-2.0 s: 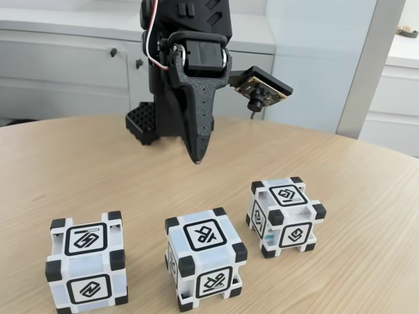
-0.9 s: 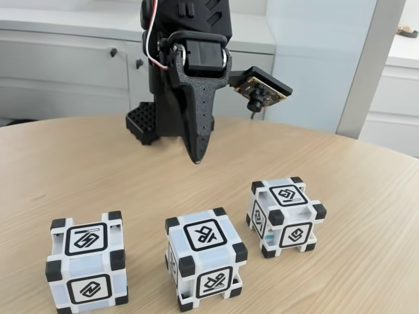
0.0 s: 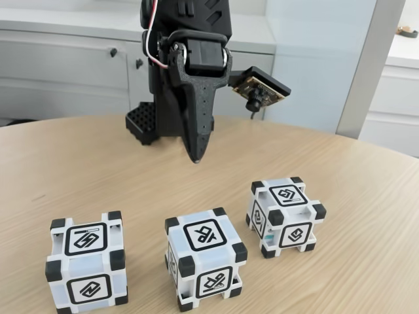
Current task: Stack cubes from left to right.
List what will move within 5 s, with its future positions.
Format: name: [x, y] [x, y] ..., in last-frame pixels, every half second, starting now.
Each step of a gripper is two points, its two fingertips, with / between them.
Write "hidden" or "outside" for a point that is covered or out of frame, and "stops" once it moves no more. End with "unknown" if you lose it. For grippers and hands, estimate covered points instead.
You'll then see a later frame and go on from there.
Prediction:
white cube with black corners: [285, 216] [285, 216] [285, 216] [284, 216] [284, 216] [284, 216] [286, 199] [298, 115] [214, 87] [65, 95] [67, 128]
black robot gripper: [196, 162]/[194, 158] [206, 126]/[202, 126] [205, 185]/[204, 175] [234, 210]/[224, 188] [264, 234]/[244, 201] [289, 253]/[262, 211] [302, 230]/[272, 195] [332, 132]/[269, 114] [234, 103]/[202, 92] [52, 120]/[90, 108] [51, 156]/[89, 136]

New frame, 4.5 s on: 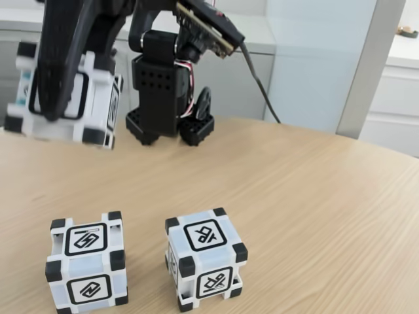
white cube with black corners: [65, 95] [67, 128] [68, 162] [72, 184] [68, 199] [68, 200] [64, 214] stops
white cube with black corners: [205, 257] [205, 257] [205, 257] [205, 257] [205, 257] [205, 257] [205, 257] [205, 257] [205, 257] [202, 251] [199, 243]
black robot gripper: [52, 120]/[90, 108] [51, 156]/[89, 136] [50, 192]/[87, 164] [54, 218]/[89, 183] [50, 237]/[84, 195] [54, 239]/[84, 195] [18, 156]/[70, 152] [82, 186]/[111, 167] [173, 242]/[166, 197] [200, 264]/[186, 215] [213, 276]/[197, 229]

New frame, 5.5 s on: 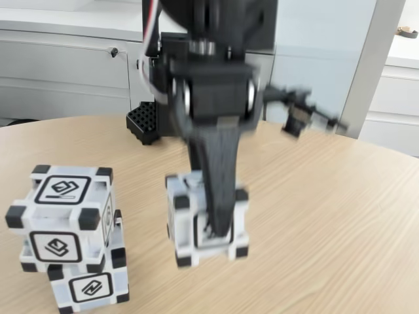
white cube with black corners: [207, 217] [219, 154] [169, 104] [133, 94] [100, 94] [67, 95] [65, 108] [63, 121] [62, 132] [62, 142] [63, 152]
black robot gripper: [221, 236]/[202, 205] [241, 160]/[206, 148] [182, 108]/[162, 104] [142, 99]/[134, 96] [107, 101]/[112, 97] [72, 103]/[89, 98] [69, 116]/[87, 108] [66, 129]/[84, 118] [79, 123]/[95, 113] [116, 89]/[126, 84] [152, 54]/[157, 56]

